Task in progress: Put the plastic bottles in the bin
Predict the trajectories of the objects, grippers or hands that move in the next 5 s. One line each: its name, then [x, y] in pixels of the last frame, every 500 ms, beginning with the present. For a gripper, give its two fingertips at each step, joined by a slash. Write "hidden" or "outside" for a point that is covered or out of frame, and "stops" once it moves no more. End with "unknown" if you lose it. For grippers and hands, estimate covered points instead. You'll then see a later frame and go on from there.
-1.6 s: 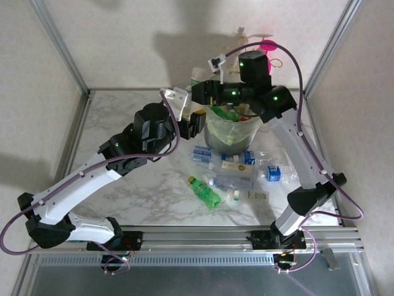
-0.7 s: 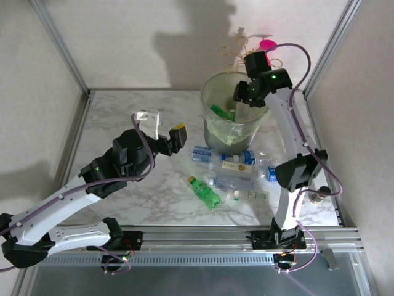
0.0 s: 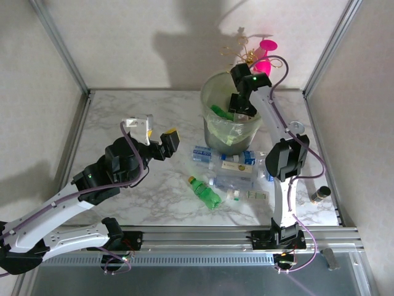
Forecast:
blue-labelled water bottle: [280, 174] [280, 174] [280, 174] [280, 174] [280, 174] [280, 174] [280, 174] [280, 174] [289, 157] [295, 118] [252, 97]
robot's left gripper: [153, 126]/[174, 129] [148, 126]/[170, 127] [156, 125]/[179, 127] [165, 125]/[187, 125] [162, 128]/[182, 126] [158, 129]/[178, 126] [154, 127]/[175, 125] [152, 127]/[173, 124] [152, 123]/[173, 121] [151, 111]/[172, 109] [153, 103]/[173, 102]
robot's right gripper: [236, 111]/[247, 114] [232, 109]/[250, 113] [243, 89]/[266, 97] [282, 112]/[301, 131] [277, 157]/[286, 175] [285, 158]/[288, 179] [284, 164]/[287, 183] [284, 168]/[286, 181] [297, 154]/[299, 165] [314, 103]/[318, 115] [254, 71]/[259, 79]

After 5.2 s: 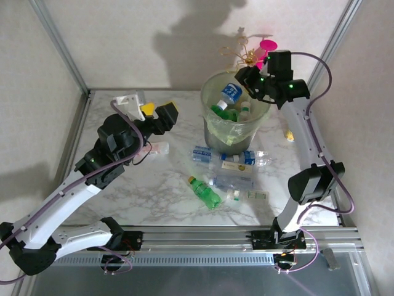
blue-labelled water bottle: [235, 89] [228, 97] [223, 104] [221, 106] stops
robot's left gripper: [154, 103]/[173, 102] [149, 107]/[167, 105] [149, 109]/[168, 107] [148, 110]/[168, 108] [153, 110]/[173, 108] [153, 108]/[173, 106] [152, 114]/[171, 107] [125, 131]/[140, 119] [120, 136]/[136, 123] [121, 138]/[136, 126] [119, 140]/[135, 128]
robot's right gripper: [238, 78]/[243, 85] [229, 90]/[236, 97] [221, 96]/[229, 105] [219, 94]/[230, 106] [228, 86]/[240, 98] [235, 86]/[249, 92] [202, 132]/[216, 125] [191, 179]/[204, 170] [193, 189]/[206, 181] [196, 195]/[209, 186] [195, 197]/[206, 189]

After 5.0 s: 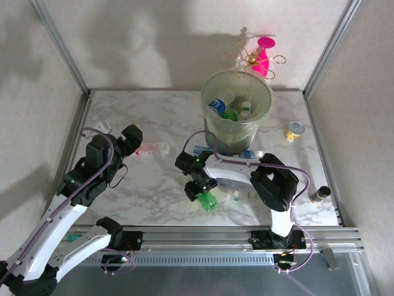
green bottle with yellow cap: [202, 194] [197, 183] [195, 135] [227, 108] [241, 102] [238, 109] stops
robot's left gripper: [119, 140]/[135, 128] [122, 138]/[137, 127] [152, 118]/[167, 113] [164, 117]/[180, 115] [163, 119]/[180, 117] [161, 119]/[178, 118] [161, 119]/[178, 117] [159, 116]/[177, 115] [165, 114]/[183, 113] [168, 112]/[184, 109] [165, 119]/[181, 115]
robot's right gripper: [195, 197]/[207, 189] [190, 188]/[200, 181] [182, 137]/[194, 132] [238, 79]/[251, 83] [240, 91]/[252, 96] [239, 102]/[250, 107] [235, 103]/[251, 109] [236, 92]/[254, 100] [247, 88]/[261, 94] [258, 127]/[271, 134] [247, 172]/[263, 180]

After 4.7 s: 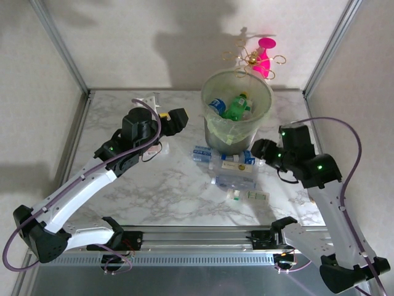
robot's left gripper: [168, 114]/[184, 111] [161, 120]/[178, 116] [151, 123]/[167, 118] [147, 124]/[164, 118] [146, 124]/[162, 119] [144, 125]/[161, 119] [144, 125]/[160, 119] [144, 125]/[160, 120] stops
robot's right gripper: [255, 149]/[267, 156] [239, 175]/[261, 182] [222, 193]/[242, 188] [214, 198]/[229, 187] [217, 201]/[230, 189] [215, 207]/[229, 195] [217, 185]/[235, 184] [247, 184]/[262, 196] [255, 193]/[266, 214] [252, 189]/[260, 210] [252, 186]/[260, 207]

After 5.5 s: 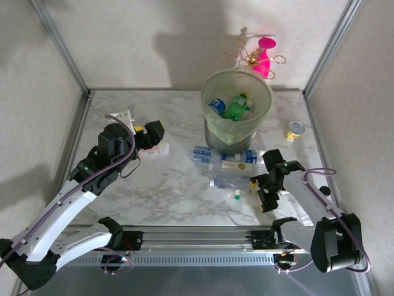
clear bottle with green band and white label: [249, 194] [249, 201] [251, 193] [251, 168] [246, 137] [249, 83] [254, 97] [250, 107] [248, 109] stops
clear bluish bottle with white cap: [233, 183] [233, 187] [234, 191] stops
robot's left gripper: [142, 127]/[159, 122] [141, 127]/[158, 122] [143, 123]/[160, 118] [152, 112]/[169, 108] [160, 103]/[175, 99] [160, 102]/[176, 98] [156, 106]/[172, 102] [156, 107]/[172, 103] [155, 107]/[171, 103] [151, 113]/[167, 108] [138, 128]/[154, 113]
robot's right gripper: [254, 189]/[261, 207] [255, 193]/[261, 207] [259, 186]/[265, 197] [256, 150]/[264, 160] [249, 117]/[258, 124] [257, 57]/[266, 66] [255, 78]/[267, 84] [248, 95]/[261, 99] [246, 86]/[263, 93] [247, 99]/[253, 101] [245, 82]/[256, 87]

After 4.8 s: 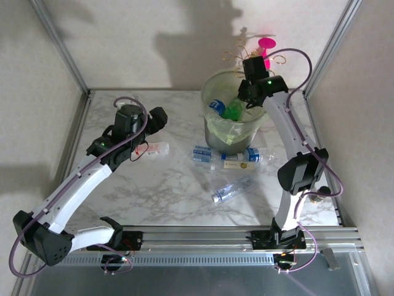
clear bottle with red cap: [147, 149] [147, 149] [147, 149] [147, 149] [147, 148] [147, 148] [147, 147] [154, 139] [170, 121] [185, 103] [196, 91]
robot's left gripper: [144, 120]/[161, 112] [135, 140]/[146, 120] [139, 158]/[145, 138] [141, 155]/[145, 140] [140, 149]/[144, 138] [137, 141]/[144, 124] [139, 158]/[146, 142] [142, 152]/[148, 143] [144, 140]/[150, 131] [173, 91]/[180, 85] [198, 85]/[204, 84]
robot's right gripper: [245, 94]/[252, 97] [250, 80]/[266, 88] [252, 92]/[268, 99] [255, 94]/[272, 101] [258, 89]/[275, 96] [252, 85]/[269, 92] [251, 90]/[267, 97] [250, 96]/[265, 102] [246, 87]/[262, 92] [220, 92]/[230, 91] [201, 104]/[210, 100]

